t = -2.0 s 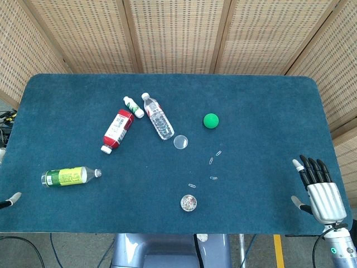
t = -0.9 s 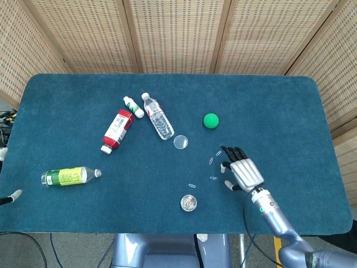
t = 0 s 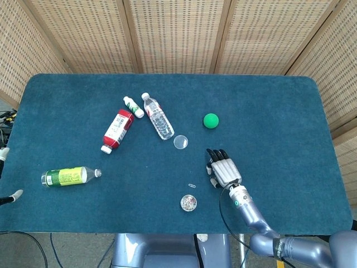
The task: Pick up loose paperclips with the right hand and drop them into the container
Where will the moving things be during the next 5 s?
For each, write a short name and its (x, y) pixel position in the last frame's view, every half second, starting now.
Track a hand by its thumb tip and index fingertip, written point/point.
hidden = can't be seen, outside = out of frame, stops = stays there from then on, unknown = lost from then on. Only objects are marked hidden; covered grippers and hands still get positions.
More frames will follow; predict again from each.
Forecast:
silver paperclip: (214, 178) (214, 178) (214, 178) (214, 178) (214, 179) hidden hidden hidden hidden hidden (189, 204)
right robot hand: (211, 179)/(210, 174) (213, 179)/(212, 174) (213, 178)/(213, 175) (214, 178)/(213, 176) (214, 180)/(213, 178) (212, 181)/(212, 180) (203, 186)/(202, 185) (191, 200)/(190, 199) (188, 205)/(187, 204) (189, 202)/(187, 199) (199, 180)/(197, 176)

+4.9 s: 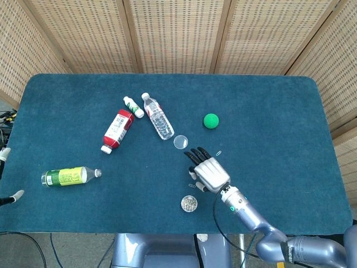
right robot hand: (197, 183)/(195, 179) (211, 160)/(211, 159) (216, 155)/(214, 153) (218, 152)/(216, 150) (220, 153)/(218, 151) (225, 156)/(223, 154) (226, 160)/(226, 149) (221, 158)/(223, 151) (221, 159)/(222, 153) stops

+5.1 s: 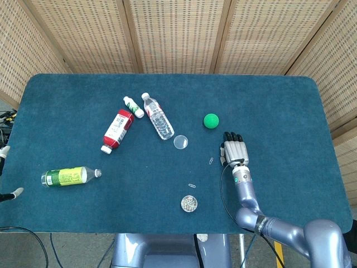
silver paperclip: (222, 157) (221, 157) hidden hidden hidden hidden (190, 204) stops
right robot hand: (221, 157)/(223, 155) (217, 162)/(218, 160) (208, 174)/(208, 172) (200, 201)/(199, 199) (192, 203)/(192, 202) (191, 205)/(189, 203) (192, 203)/(189, 198) (201, 170)/(200, 169) (208, 161)/(205, 160) (208, 159)/(205, 158) (211, 159)/(209, 158)

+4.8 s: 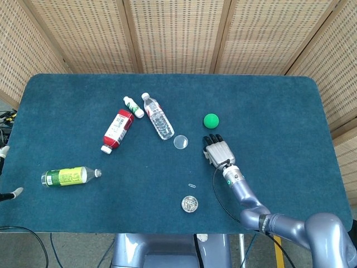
silver paperclip: hidden (212, 162) (212, 164) (213, 165) (213, 165) (212, 165) (213, 164) hidden (214, 166) (209, 173) (203, 180)
right robot hand: (209, 159)/(207, 158) (214, 159)/(212, 159) (216, 161)/(213, 160) (214, 162)/(213, 159) (212, 163)/(211, 158) (212, 165)/(210, 160) (214, 165)/(212, 161) (215, 165)/(214, 163) (215, 166)/(215, 164) (209, 174)/(209, 172) (201, 190)/(201, 189)

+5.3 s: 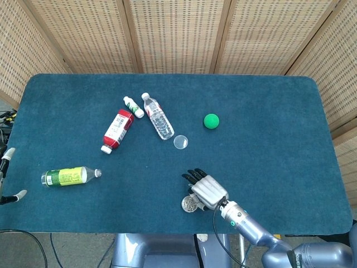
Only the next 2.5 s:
right robot hand: (198, 203)/(197, 202) (191, 209)/(191, 207) (192, 206)/(190, 203) (193, 206)/(188, 200) (208, 197)/(200, 180) (239, 180)/(228, 145)

